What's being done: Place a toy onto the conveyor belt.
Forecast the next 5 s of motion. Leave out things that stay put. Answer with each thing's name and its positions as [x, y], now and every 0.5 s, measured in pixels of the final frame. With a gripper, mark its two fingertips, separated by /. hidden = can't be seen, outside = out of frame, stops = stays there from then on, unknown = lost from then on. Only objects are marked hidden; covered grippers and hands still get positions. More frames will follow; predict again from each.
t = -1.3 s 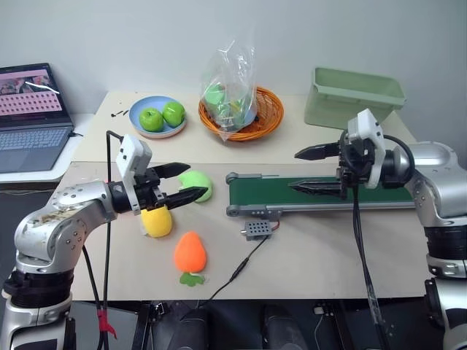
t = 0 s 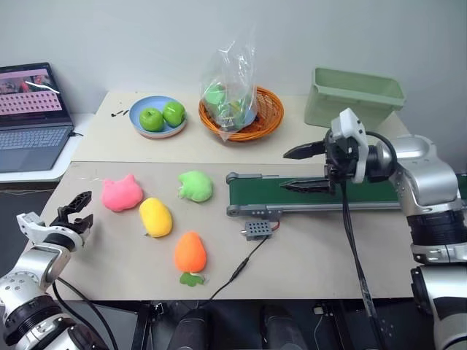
pink plush toy: [122, 193] [122, 193] [121, 189] [115, 169] [137, 163] [187, 162] [216, 170] [239, 178] [256, 183] [278, 184] [317, 183]
left gripper: [91, 192]/[93, 215] [105, 194]/[107, 213] [115, 192]/[116, 204] [106, 172]/[108, 180] [128, 165]/[130, 170] [179, 164]/[179, 172] [209, 170]/[208, 179] [232, 178]/[229, 187] [243, 173]/[242, 191] [245, 162]/[244, 190] [220, 165]/[232, 193]
right gripper: [283, 156]/[279, 185] [289, 154]/[284, 183] [292, 152]/[288, 182] [291, 151]/[287, 181] [291, 150]/[286, 180] [291, 151]/[285, 181] [294, 152]/[287, 182] [296, 152]/[288, 182] [297, 153]/[289, 183] [298, 154]/[290, 183] [295, 158]/[288, 188]

